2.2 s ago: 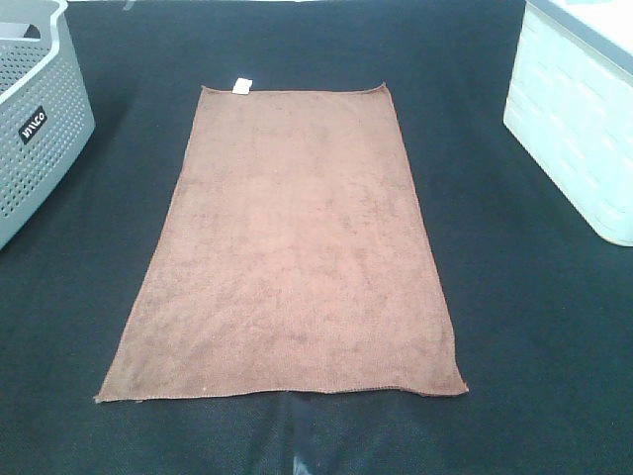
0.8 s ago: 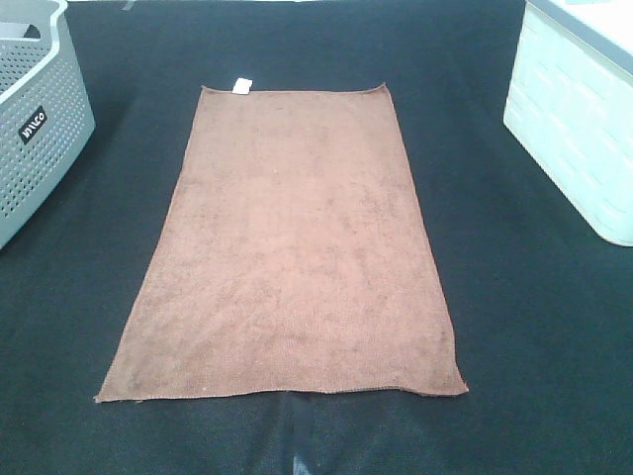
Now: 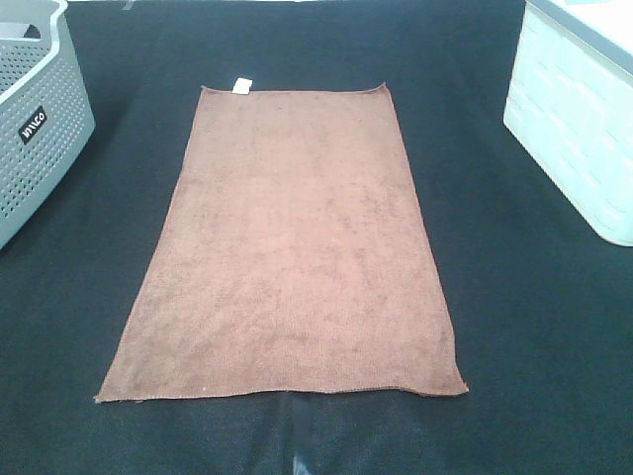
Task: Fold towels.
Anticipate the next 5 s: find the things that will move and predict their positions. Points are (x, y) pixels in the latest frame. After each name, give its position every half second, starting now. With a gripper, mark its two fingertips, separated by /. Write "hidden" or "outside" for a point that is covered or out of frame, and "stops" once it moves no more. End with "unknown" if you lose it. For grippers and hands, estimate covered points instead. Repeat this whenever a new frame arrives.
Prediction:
left gripper: outside outside outside outside outside (90, 322)/(20, 362) (112, 331)/(48, 370) (141, 332)/(87, 367) (155, 338)/(117, 362) (149, 355)/(136, 365) (141, 348)/(134, 356)
right gripper: outside outside outside outside outside (498, 348)/(572, 372) (470, 345)/(537, 372) (424, 346)/(483, 369) (414, 349)/(451, 362) (425, 352)/(439, 358) (434, 334)/(442, 340)

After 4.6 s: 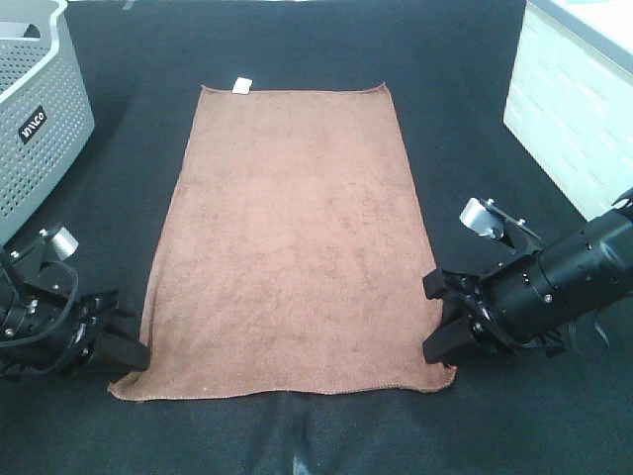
salmon-brown towel: (289, 257) (289, 254) (288, 276) (288, 304) (289, 260) (291, 217) (291, 195) (291, 176) (292, 162) (293, 166) (294, 169)
left gripper: (147, 358)/(139, 365) (139, 345)/(132, 354) (119, 372)/(112, 381) (96, 412)/(88, 423) (117, 310)/(110, 319) (138, 208)/(132, 215) (157, 159)/(152, 166) (175, 113)/(171, 120) (193, 81)/(187, 88) (209, 82)/(195, 90) (226, 93)/(197, 104)
right gripper: (426, 352)/(437, 357) (436, 329)/(444, 336) (454, 369)/(463, 377) (474, 417)/(483, 426) (454, 303)/(462, 311) (434, 189)/(441, 196) (418, 150)/(424, 157) (402, 117)/(408, 123) (389, 95)/(397, 100) (382, 102)/(400, 103) (377, 112)/(410, 111)

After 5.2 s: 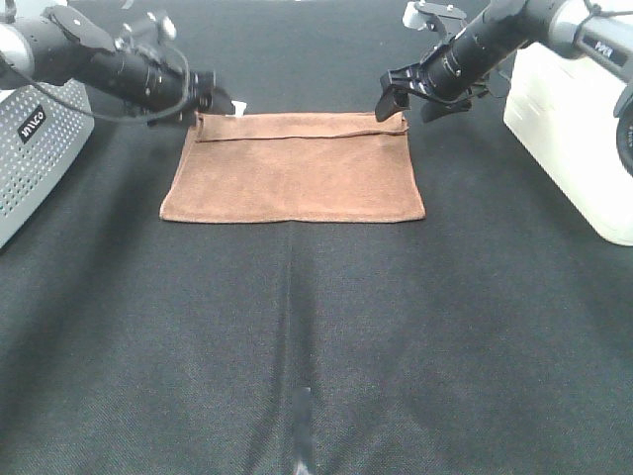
salmon-brown towel: (294, 169) (294, 169) (294, 169) (294, 169) (294, 169) (294, 169) (294, 169) (296, 170) (293, 190) (287, 244) (285, 212)
left gripper: (233, 108)/(192, 121) (225, 148)/(180, 160) (202, 167)/(153, 181) (181, 158)/(127, 172) (171, 188)/(117, 202) (191, 198)/(141, 211) (200, 198)/(166, 206) (189, 210)/(181, 212) (164, 224)/(156, 226) (129, 285)/(120, 289) (136, 208)/(128, 212)
right gripper: (378, 119)/(423, 120) (384, 132)/(433, 142) (394, 160)/(445, 173) (405, 166)/(459, 177) (403, 188)/(456, 196) (398, 191)/(448, 199) (393, 200)/(426, 206) (404, 207)/(412, 206) (422, 222)/(429, 222) (443, 292)/(451, 293) (433, 224)/(441, 225)

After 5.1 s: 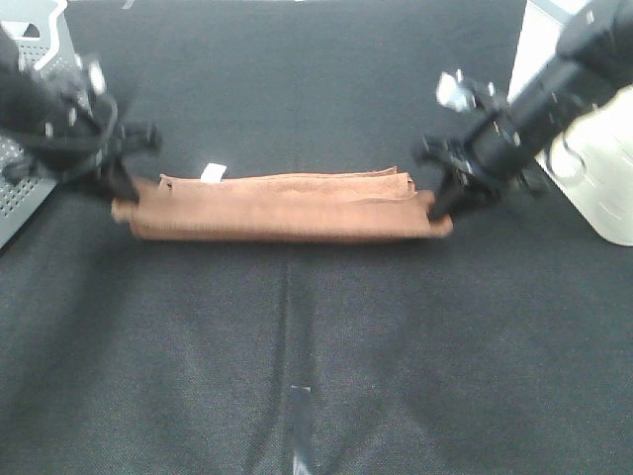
salmon-brown towel: (285, 208) (282, 187) (283, 195) (283, 195) (283, 195) (281, 194) (268, 192) (262, 191) (261, 193) (262, 193) (267, 193)
left gripper: (136, 198)/(130, 202) (159, 160)/(149, 165) (186, 176)/(149, 189) (192, 174)/(128, 191) (192, 186)/(141, 201) (183, 185)/(160, 189) (159, 175)/(150, 177) (164, 168)/(146, 173) (184, 180)/(129, 191) (185, 191)/(134, 197) (183, 189)/(162, 187)
right gripper: (431, 215)/(439, 216) (413, 162)/(420, 162) (400, 182)/(420, 186) (387, 169)/(438, 179) stops

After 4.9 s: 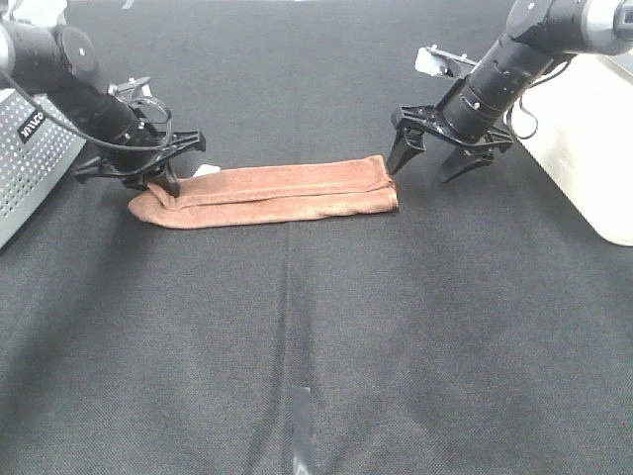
salmon-brown towel: (266, 194) (272, 186) (278, 178) (291, 182) (304, 187) (312, 189) (314, 189) (327, 186) (322, 189) stops
left gripper: (178, 194)/(156, 192) (213, 157)/(196, 156) (248, 121)/(235, 121) (256, 84)/(228, 98) (265, 48)/(221, 75) (245, 29)/(201, 63) (241, 48)/(197, 80) (241, 62)/(194, 91) (200, 56)/(144, 73) outside outside
right gripper: (389, 173)/(442, 181) (389, 175)/(442, 183) (390, 176)/(441, 184) (374, 155)/(426, 168) (358, 135)/(411, 152) (306, 112)/(355, 140) (293, 164)/(334, 188) (331, 163)/(373, 183) (352, 125)/(397, 147) (401, 85)/(457, 103) outside

